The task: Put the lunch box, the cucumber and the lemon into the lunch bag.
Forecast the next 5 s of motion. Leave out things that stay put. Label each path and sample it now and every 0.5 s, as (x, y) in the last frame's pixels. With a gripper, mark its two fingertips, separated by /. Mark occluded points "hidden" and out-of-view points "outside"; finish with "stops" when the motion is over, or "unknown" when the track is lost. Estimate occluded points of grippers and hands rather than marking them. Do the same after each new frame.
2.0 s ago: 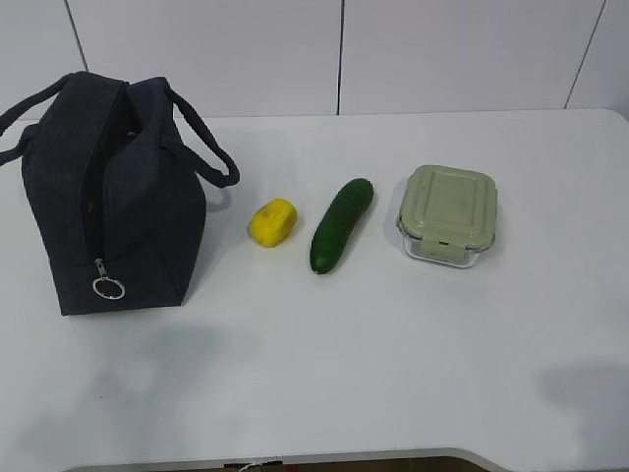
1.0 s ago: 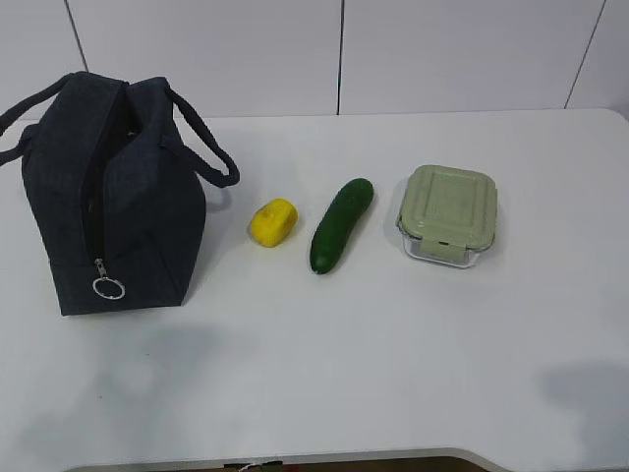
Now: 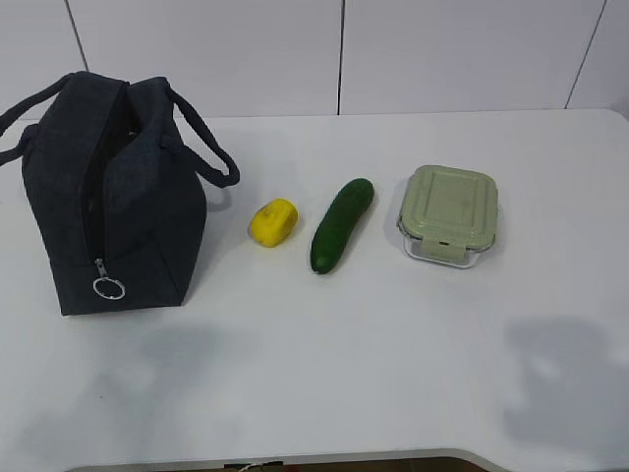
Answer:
robot's right gripper: outside outside (499, 119)/(533, 135) (516, 121)/(531, 151) (501, 175)/(522, 208) (489, 168)/(509, 200) (480, 202)/(499, 234) (477, 202)/(495, 233) (473, 195)/(489, 228) (463, 198)/(477, 231) (462, 200)/(476, 230)

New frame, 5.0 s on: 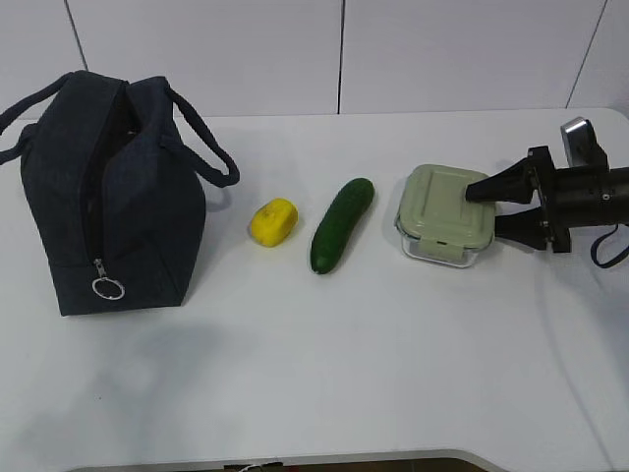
green-lidded lunch box: (445, 214) (442, 214) (442, 214) (442, 214) (442, 214) (441, 211) (442, 208) (449, 168) (397, 135) (313, 89) (234, 85)
robot's left gripper: outside outside outside outside outside outside (1, 95)/(28, 78) (30, 136)/(62, 117) (53, 145)/(67, 136) (56, 138)/(57, 137) (44, 122)/(46, 121)
robot's right gripper: (463, 200)/(476, 229) (464, 204)/(474, 226) (464, 204)/(474, 225) (464, 204)/(473, 225) (464, 202)/(473, 224) (464, 201)/(472, 222) (465, 197)/(474, 219) (475, 155)/(484, 178) (453, 115)/(460, 141) (337, 89)/(346, 117) (234, 27)/(250, 61)

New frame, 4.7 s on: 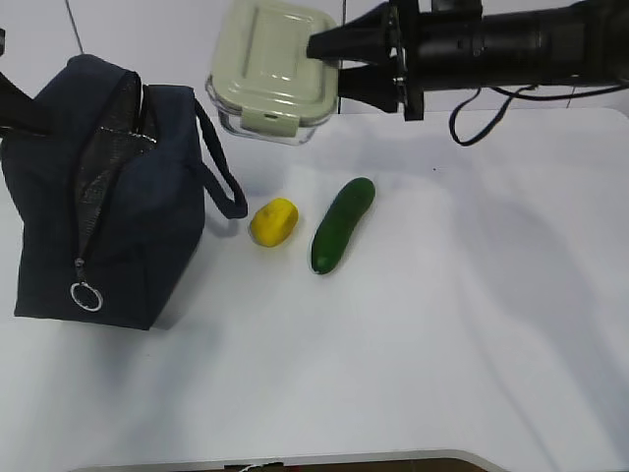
dark blue lunch bag: (107, 197) (103, 202) (98, 207) (94, 213) stops
green-lidded lunch box: (274, 70) (211, 94) (147, 118) (126, 178) (118, 197) (115, 204) (113, 211) (110, 218) stops
robot's left gripper: (47, 124)/(49, 123) (44, 122)/(46, 121) (45, 124)/(46, 123) (47, 131)/(48, 130) (49, 140)/(50, 139) (49, 139)/(51, 138) (37, 144)/(39, 143) stops
robot's right gripper: (300, 52)/(310, 82) (201, 39)/(222, 71) (170, 101)/(194, 126) (125, 161)/(155, 176) (120, 177)/(153, 189) (90, 145)/(128, 158) (122, 149)/(155, 153) (280, 141)/(311, 142) (341, 162)/(380, 167) (325, 187)/(371, 201) (324, 187)/(367, 204)

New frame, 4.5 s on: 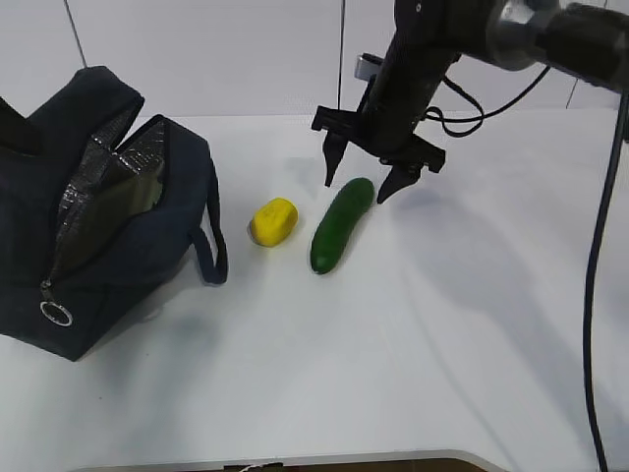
green cucumber: (340, 224) (340, 225) (341, 225) (341, 225) (341, 206) (296, 125) (193, 124) (147, 173) (127, 179) (108, 186) hidden
robot's right gripper: (325, 188)/(370, 203) (324, 187)/(368, 204) (323, 196)/(366, 212) (326, 211)/(363, 225) (330, 202)/(358, 210) (271, 92)/(299, 105) (152, 84)/(185, 104) (111, 151)/(146, 171) (80, 145)/(112, 169) (83, 132)/(121, 160) (84, 162)/(129, 187)

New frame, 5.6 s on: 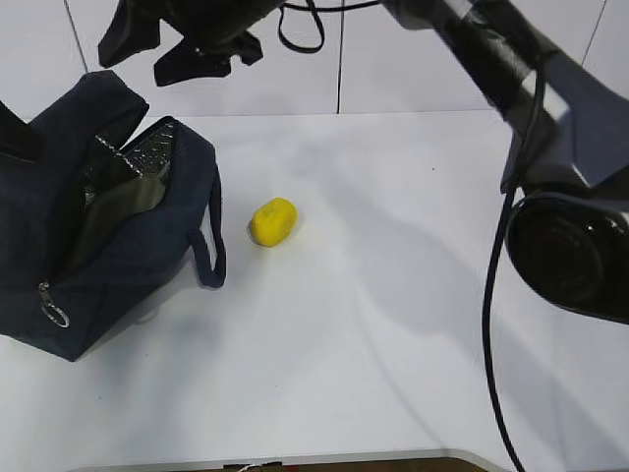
yellow lemon: (273, 222) (273, 222) (273, 222) (273, 222) (273, 222) (273, 222) (273, 222) (273, 222) (272, 222) (270, 186) (236, 160)
robot's right gripper: (101, 61)/(150, 80) (180, 53)/(228, 62) (251, 155)/(297, 166) (256, 185)/(298, 202) (235, 184)/(287, 207) (237, 190)/(286, 213) (243, 200)/(290, 220) (246, 211)/(291, 230) (249, 220)/(286, 235) (257, 211)/(287, 219) (205, 125)/(239, 133)

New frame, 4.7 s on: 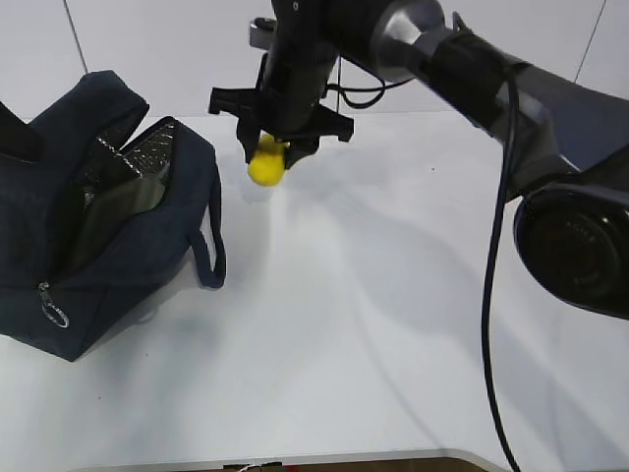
yellow lemon: (268, 159) (211, 161) (154, 162) (122, 163) hidden hidden hidden hidden hidden hidden hidden
robot's right gripper: (247, 163)/(278, 169) (156, 119)/(192, 132) (97, 129)/(137, 145) (85, 156)/(134, 171) (81, 143)/(141, 161) (125, 104)/(184, 119) (178, 167)/(235, 169) (166, 208)/(223, 216) (166, 186)/(213, 214) (177, 203)/(207, 227) (182, 200)/(193, 210)

